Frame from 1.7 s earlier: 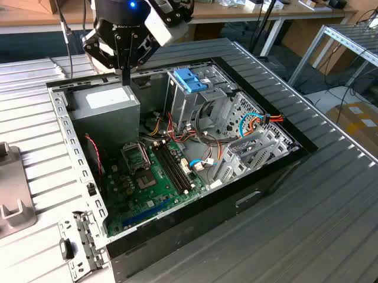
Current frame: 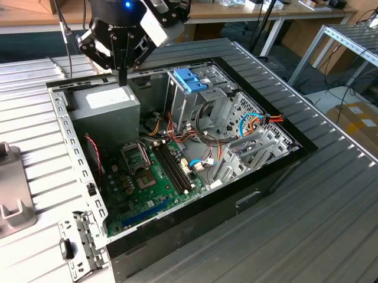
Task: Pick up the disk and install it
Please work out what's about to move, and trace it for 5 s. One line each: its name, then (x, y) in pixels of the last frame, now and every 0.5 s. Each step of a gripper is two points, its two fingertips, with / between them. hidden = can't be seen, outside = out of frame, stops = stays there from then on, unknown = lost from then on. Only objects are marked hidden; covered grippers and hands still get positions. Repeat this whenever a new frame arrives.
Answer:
gripper: (125, 86)/(125, 86) (124, 86)/(124, 86) (124, 86)/(124, 86) (123, 86)/(123, 86) (122, 86)/(122, 86) (121, 86)/(121, 86) (121, 87)/(120, 87) (119, 87)/(119, 87) stops

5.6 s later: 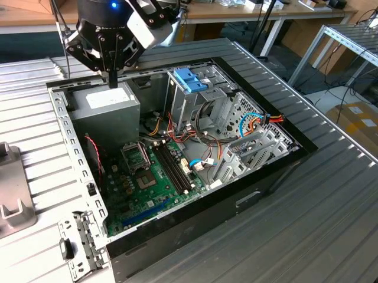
gripper: (115, 88)/(115, 88) (114, 88)/(114, 88) (112, 88)/(112, 88) (111, 89)/(111, 89) (109, 89)/(109, 89) (107, 89)/(107, 90) (106, 90)/(106, 90) (105, 90)/(104, 90) (103, 90)/(103, 90) stops

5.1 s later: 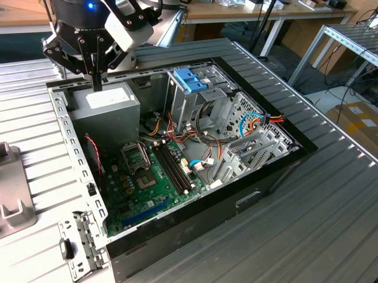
gripper: (100, 91)/(100, 91) (99, 91)/(99, 91) (97, 92)/(97, 92) (95, 92)/(95, 92) (93, 93)/(93, 93) (91, 93)/(91, 93) (88, 94)/(88, 94) (86, 94)/(86, 94) (84, 95)/(84, 95) (82, 95)/(82, 95) (79, 96)/(79, 96)

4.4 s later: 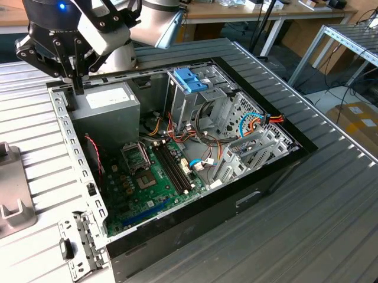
gripper: (83, 95)/(83, 95) (80, 96)/(80, 96) (78, 96)/(78, 96) (75, 97)/(75, 97) (72, 97)/(72, 97) (70, 98)/(70, 98) (67, 98)/(67, 98) (64, 99)/(64, 99) (62, 99)/(62, 99) (60, 100)/(59, 100) (57, 101)/(56, 101)

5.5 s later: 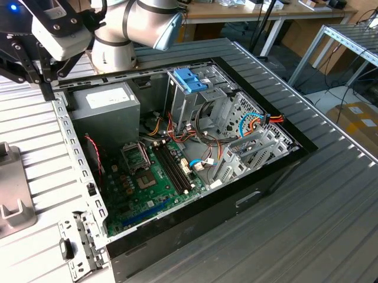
gripper: (54, 101)/(54, 101) (51, 102)/(51, 102) (49, 102)/(49, 102) (46, 103)/(46, 103) (44, 103)/(44, 103) (41, 104)/(41, 104) (38, 105)/(38, 105) (36, 105)/(36, 105) (33, 106)/(33, 106) (30, 106)/(30, 106) (26, 107)/(26, 107)

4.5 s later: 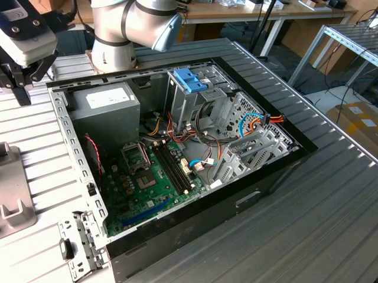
gripper: (30, 106)/(30, 106) (26, 107)/(26, 107) (23, 108)/(23, 108) (20, 109)/(20, 109) (17, 109)/(17, 109) (14, 110)/(14, 110) (12, 110)/(12, 110) (10, 111)/(10, 111) (8, 111)/(8, 111) (6, 112)/(5, 112) (2, 112)/(2, 112)

